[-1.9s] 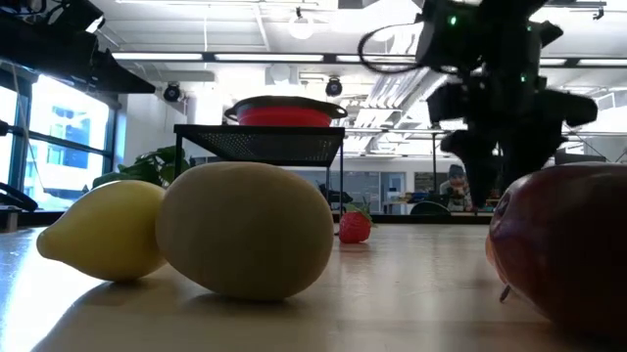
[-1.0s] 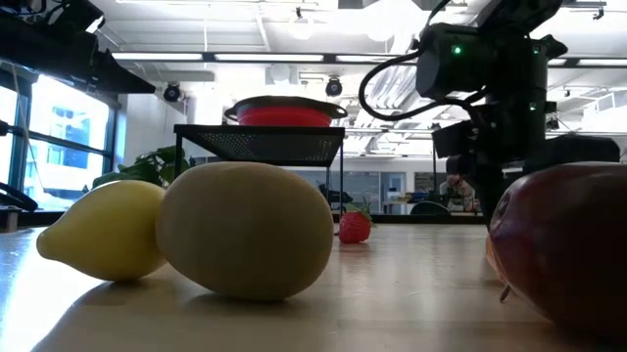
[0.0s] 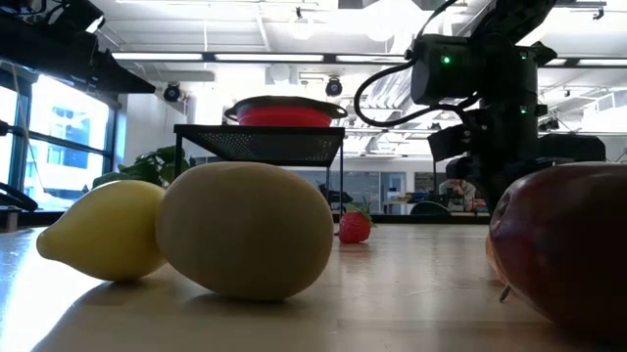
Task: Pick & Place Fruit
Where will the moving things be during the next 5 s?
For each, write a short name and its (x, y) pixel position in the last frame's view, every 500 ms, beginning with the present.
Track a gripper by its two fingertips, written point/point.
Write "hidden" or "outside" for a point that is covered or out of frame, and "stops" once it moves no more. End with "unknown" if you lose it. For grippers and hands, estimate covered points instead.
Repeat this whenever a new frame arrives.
small orange-red fruit: hidden hidden hidden hidden hidden (405, 125) (369, 115) (332, 104) (306, 98) hidden hidden
robot's right gripper: (514, 246)/(508, 244) (514, 246)/(514, 246) (503, 222)/(502, 222) (464, 178)/(464, 178) (424, 141)/(424, 141) (375, 109)/(375, 109) (340, 51)/(340, 52) (298, 58)/(298, 58) (295, 85)/(295, 85) (299, 84)/(306, 85) (349, 55)/(351, 59)

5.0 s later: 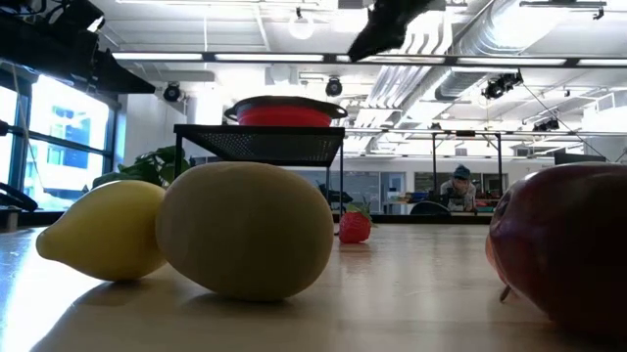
robot's right gripper: (349, 55)/(351, 59) (359, 73)/(359, 73) (388, 105)/(388, 105) (431, 93)/(431, 93) (397, 63)/(397, 63) (385, 82)/(385, 83) (379, 147)/(379, 155) (372, 205)/(370, 204) (365, 206)/(363, 205) stops

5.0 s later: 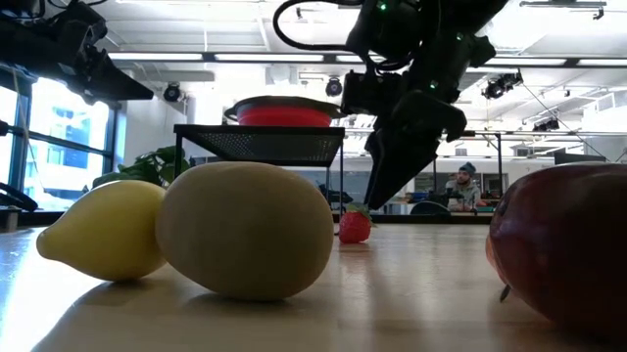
red strawberry with green leaves: (356, 225) (355, 225) (353, 223) (350, 206) (338, 138) (315, 84) (293, 51) (288, 42) (282, 48) hidden hidden
robot's right gripper: (369, 208)/(366, 208) (364, 205)/(362, 205) (364, 206)/(364, 206) (367, 193)/(367, 193) (361, 125)/(361, 125) (338, 68)/(338, 68) (309, 46)/(309, 46) (306, 30)/(306, 30) (292, 51)/(292, 51) (301, 86)/(301, 86) (301, 55)/(301, 55)

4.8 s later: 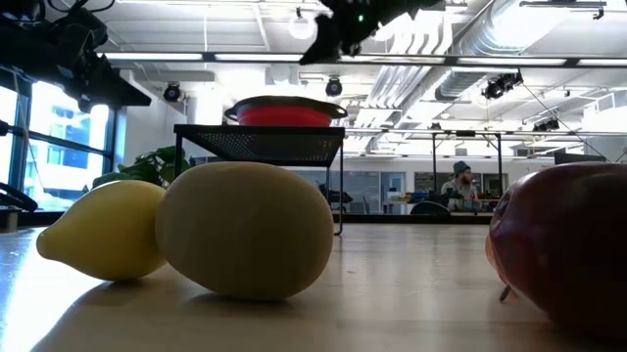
robot's left gripper: (151, 103)/(151, 103) (151, 103)/(151, 103) (151, 103)/(151, 103) (151, 103)/(151, 103) (151, 103)/(151, 103) (151, 103)/(151, 103) (151, 103)/(151, 103) (157, 85)/(157, 85) (157, 86)/(157, 86) (173, 90)/(173, 90) (186, 101)/(186, 101)
robot's right gripper: (300, 61)/(300, 61) (306, 63)/(306, 63) (304, 81)/(304, 81) (336, 94)/(336, 94) (338, 95)/(339, 95) (336, 86)/(336, 86) (371, 69)/(371, 69) (400, 54)/(400, 54) (436, 30)/(436, 30) (444, 36)/(444, 36) (438, 39)/(438, 39)

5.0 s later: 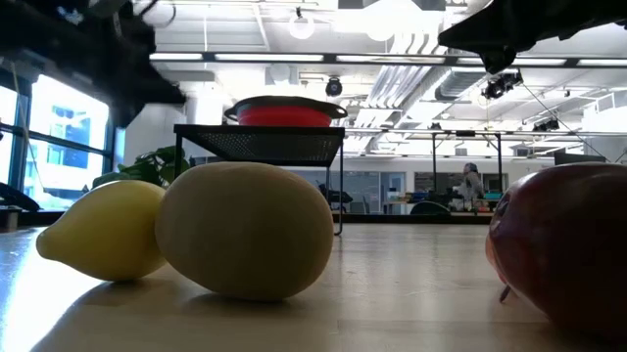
robot's left gripper: (186, 101)/(186, 101) (180, 47)/(180, 47) (172, 47)/(172, 47) (169, 46)/(169, 46) (168, 58)/(176, 34) (158, 71)/(167, 32) (149, 93)/(162, 60) (151, 92)/(165, 59) (152, 92)/(165, 59) (158, 90)/(175, 59) (155, 109)/(178, 82)
robot's right gripper: (438, 39)/(438, 39) (437, 38)/(437, 38) (436, 40)/(436, 40) (434, 50)/(434, 50) (435, 51)/(435, 51) (435, 51)/(435, 52) (435, 51)/(435, 51) (435, 51)/(435, 51) (433, 45)/(433, 46) (444, 38)/(444, 38) (450, 39)/(450, 39)

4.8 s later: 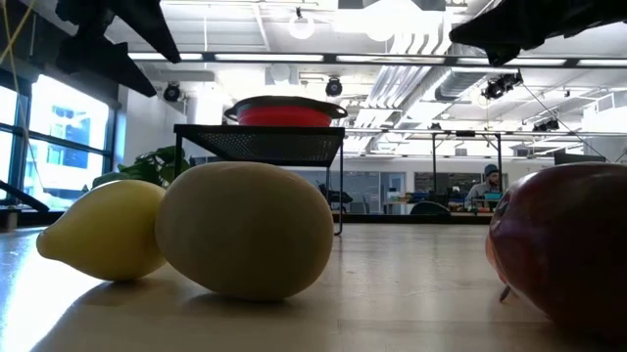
robot's left gripper: (156, 96)/(178, 64) (143, 140)/(171, 122) (132, 180)/(168, 172) (131, 205)/(170, 204) (147, 215)/(184, 215) (141, 218)/(176, 220) (136, 224)/(171, 226) (137, 224)/(172, 226) (137, 224)/(171, 227) stops

